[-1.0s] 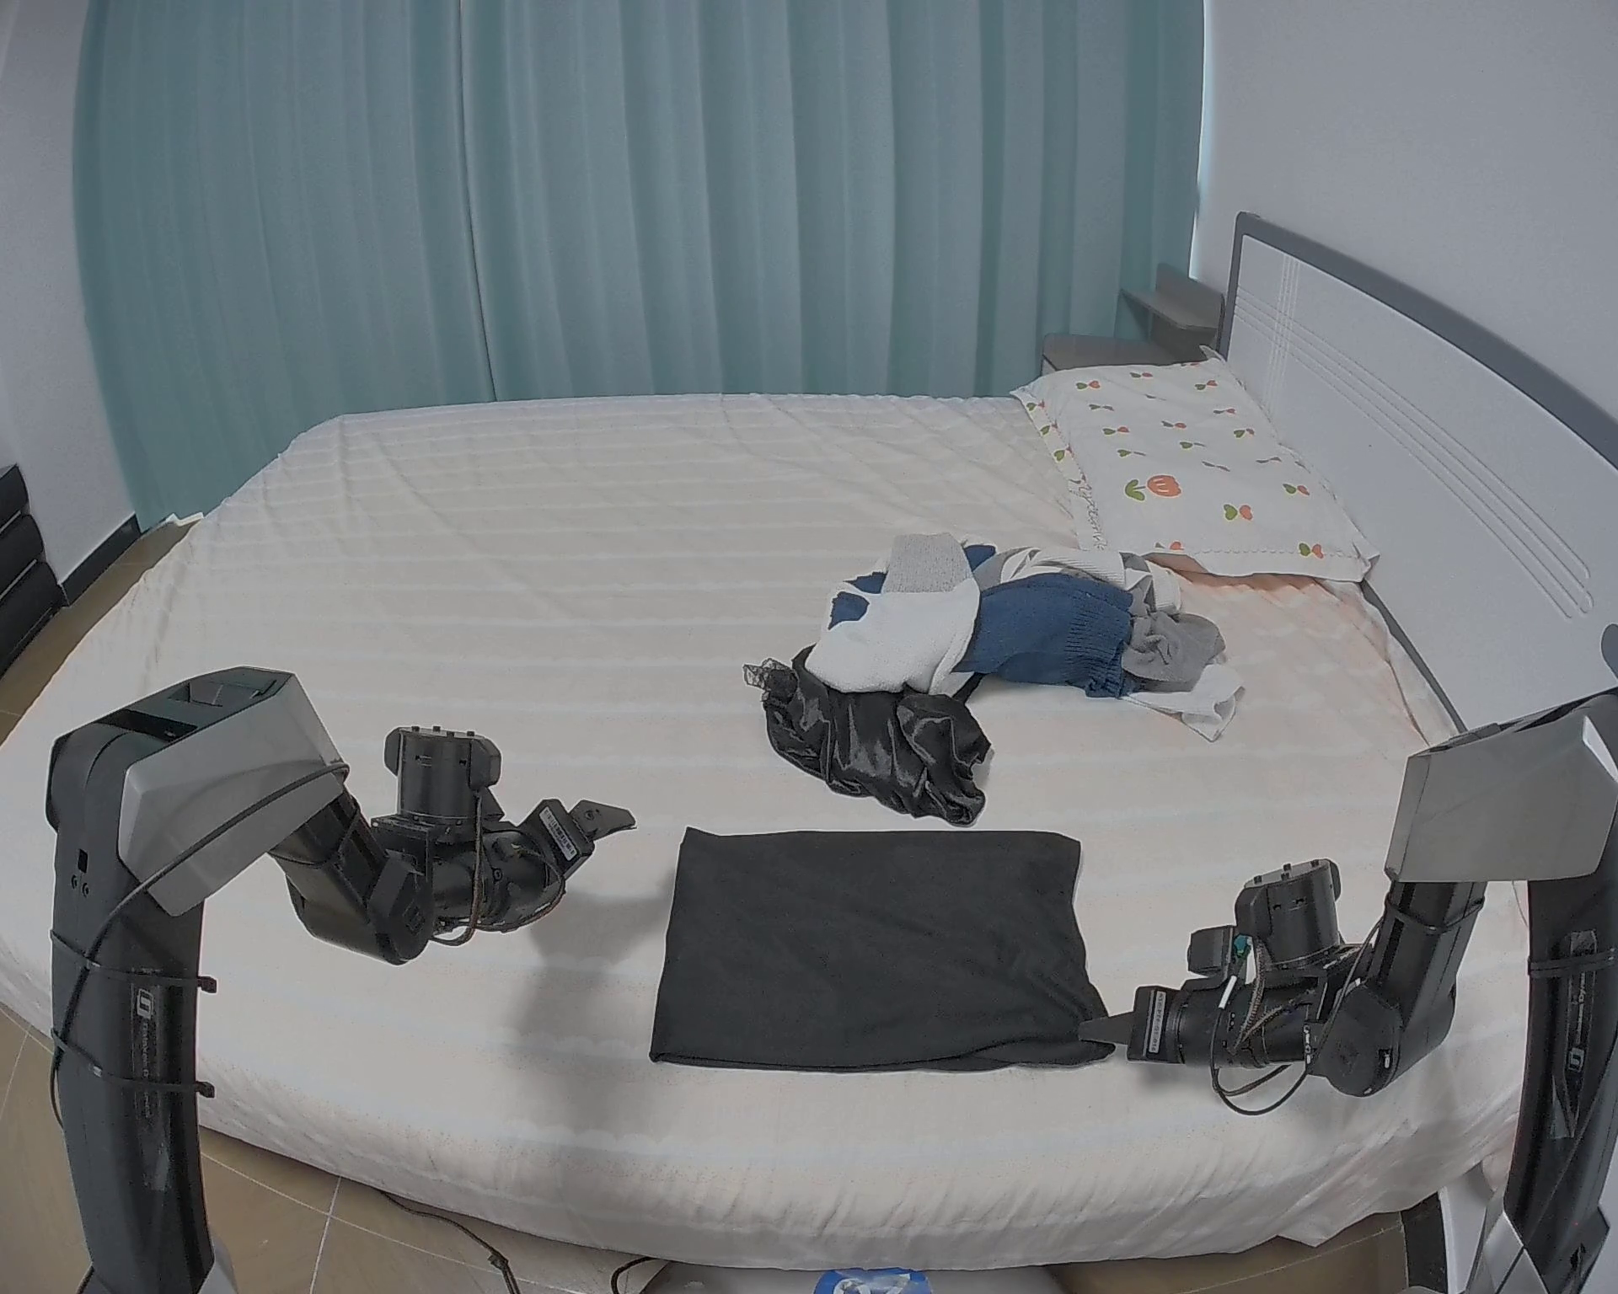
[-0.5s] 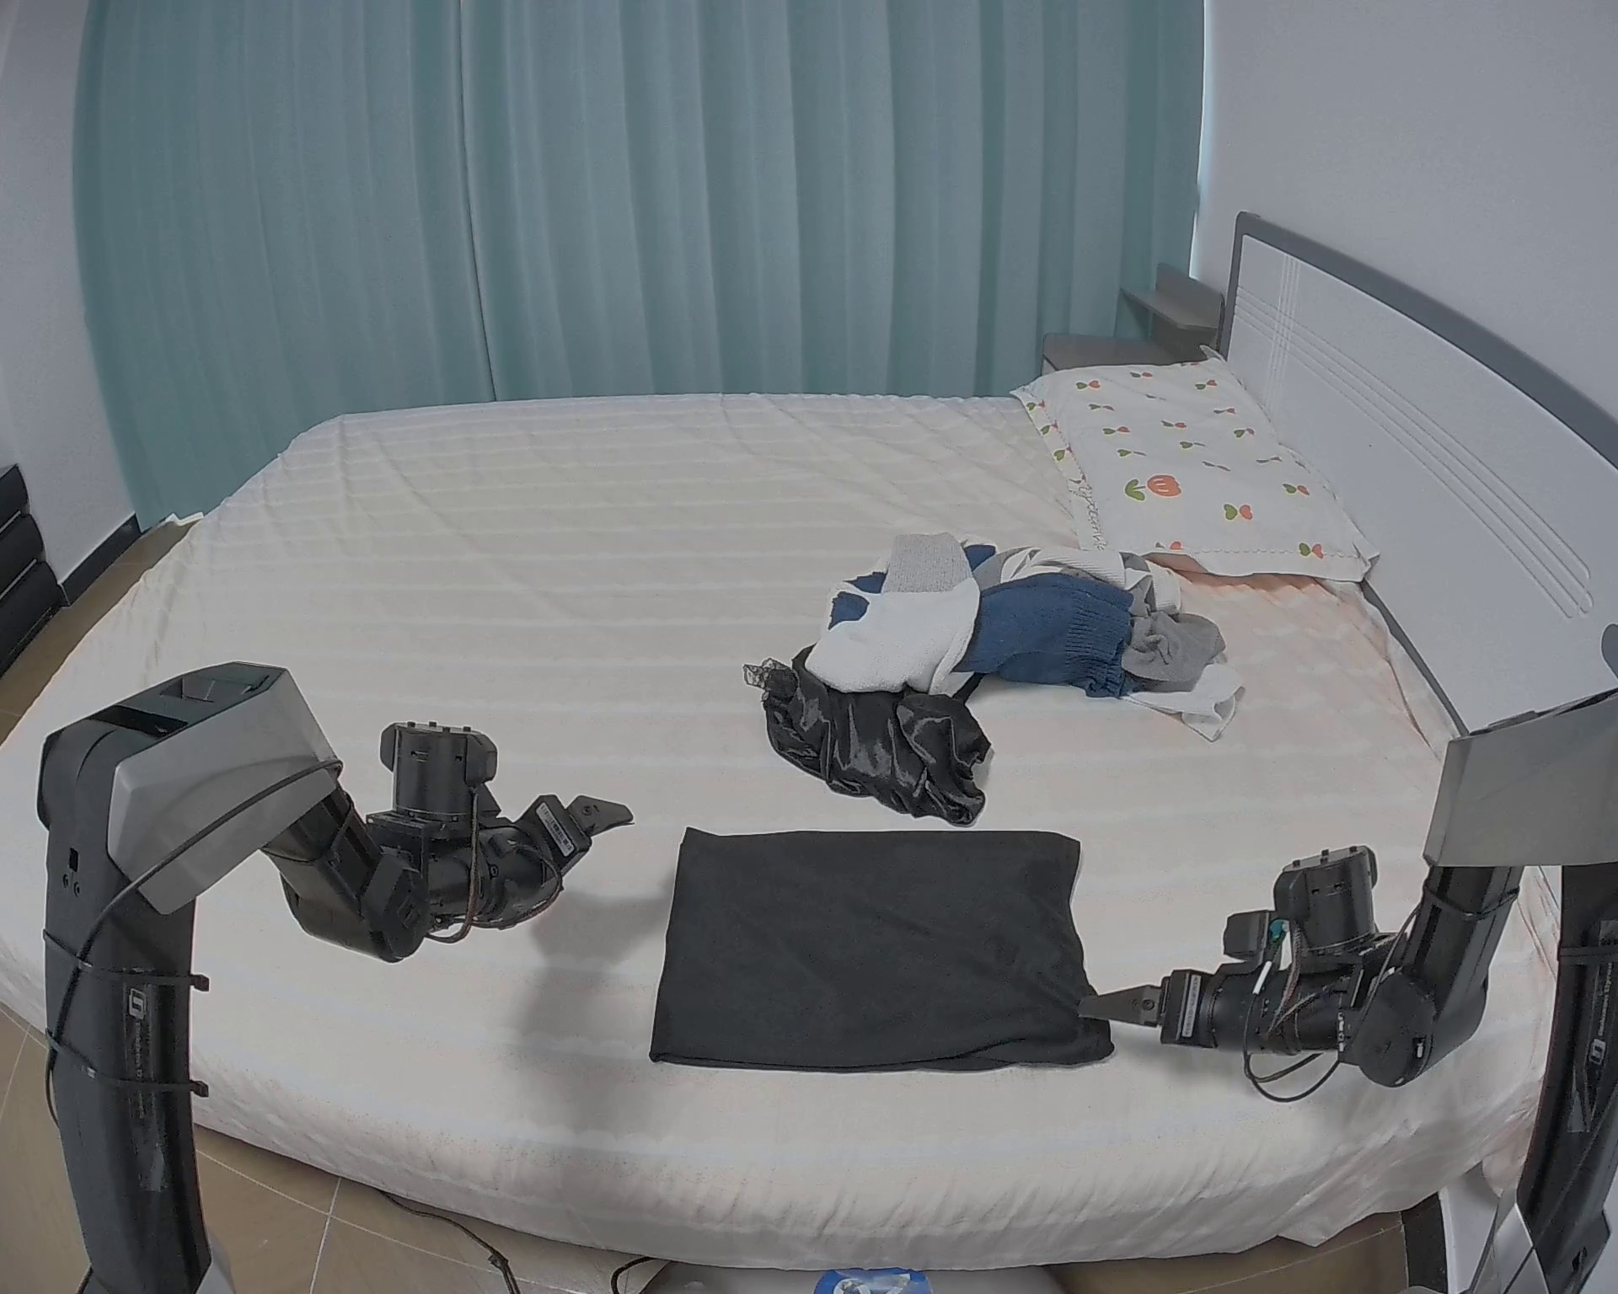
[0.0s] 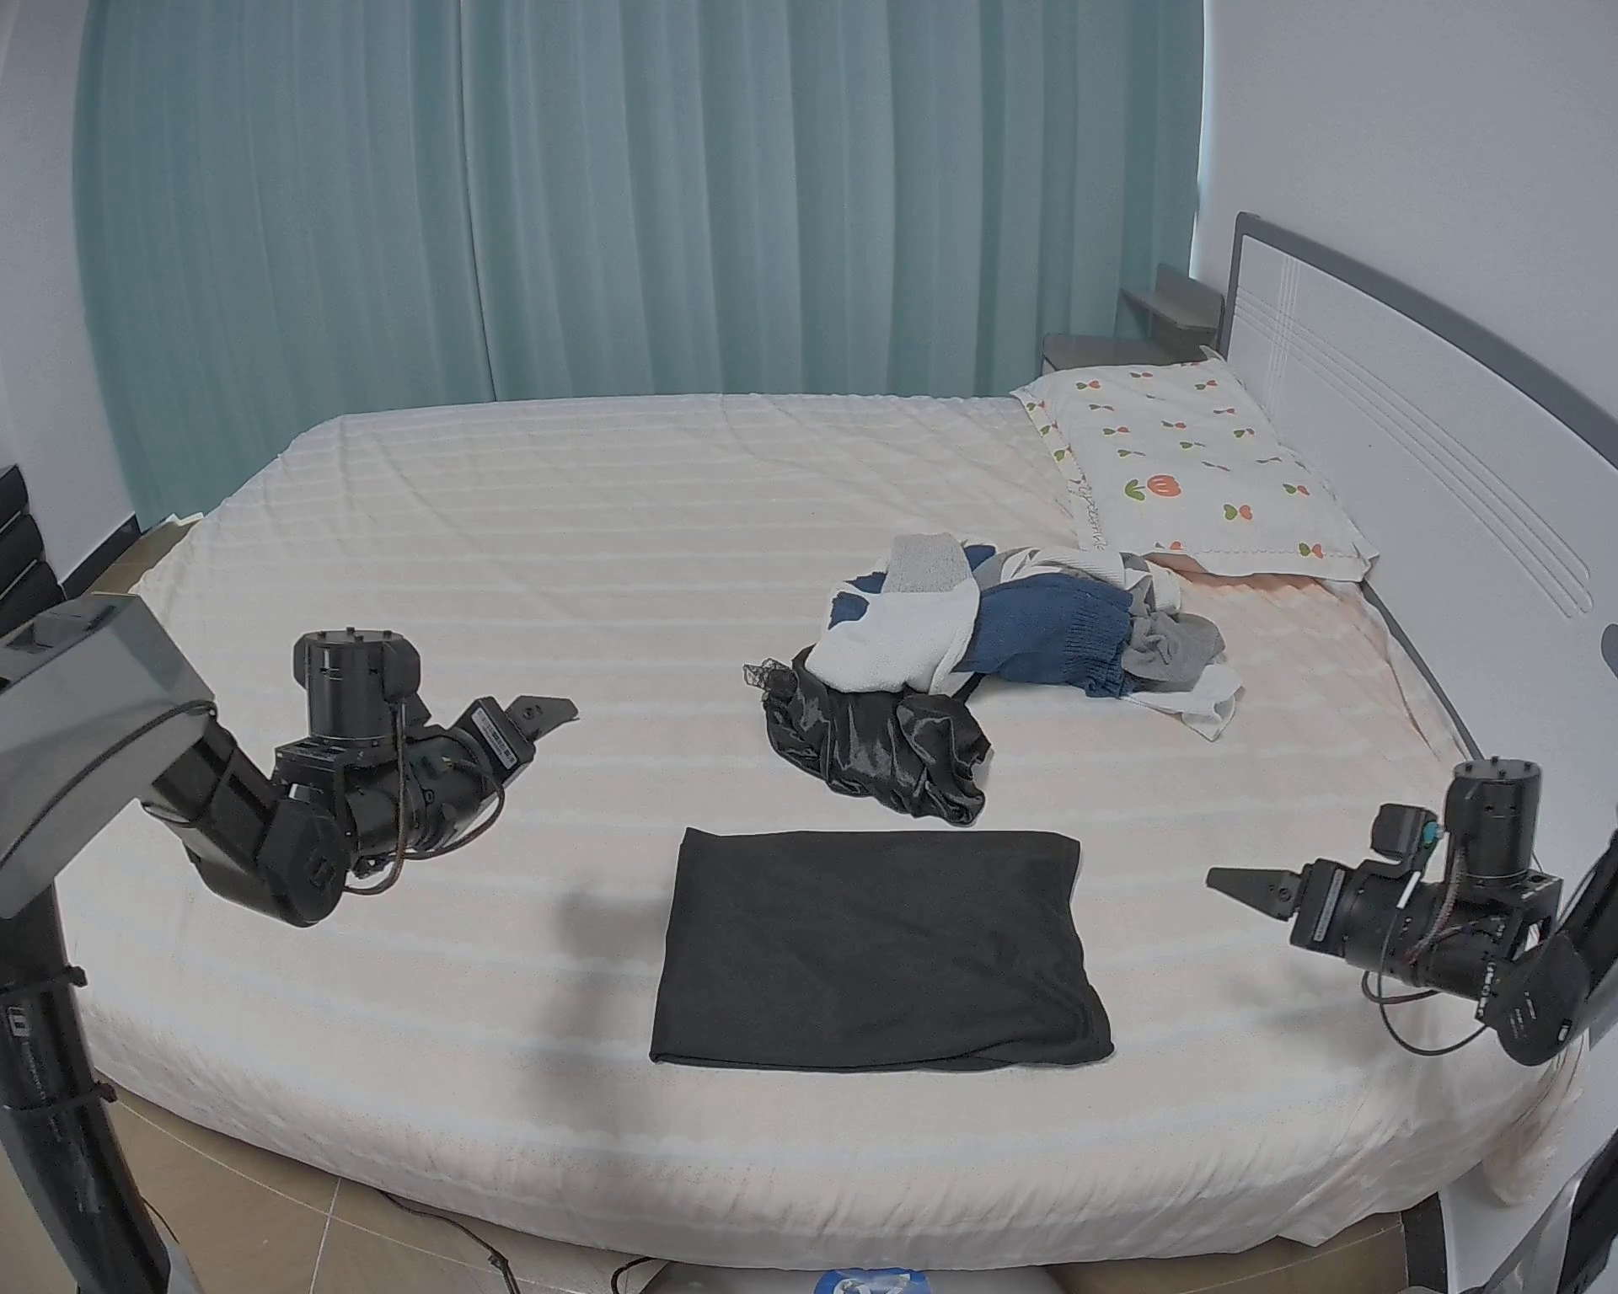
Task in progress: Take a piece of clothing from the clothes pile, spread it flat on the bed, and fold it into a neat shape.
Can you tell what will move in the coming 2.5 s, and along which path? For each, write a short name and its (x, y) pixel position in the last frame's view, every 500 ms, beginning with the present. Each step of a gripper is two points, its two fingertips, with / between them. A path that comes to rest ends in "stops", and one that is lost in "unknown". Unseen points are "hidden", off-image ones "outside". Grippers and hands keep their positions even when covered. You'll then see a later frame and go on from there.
robot's left gripper: (499, 785)/(573, 711) (310, 726)/(396, 646) (71, 781)/(155, 724) outside/(26, 960) (21, 1057)/(117, 1079) (80, 1082)/(196, 1145)
robot's right gripper: (1214, 868)/(1286, 892) (1366, 823)/(1426, 830) (1447, 1011)/(1509, 964) (1477, 1139)/(1564, 1052) (1512, 1099)/(1606, 1021) (1512, 1099)/(1603, 1031)

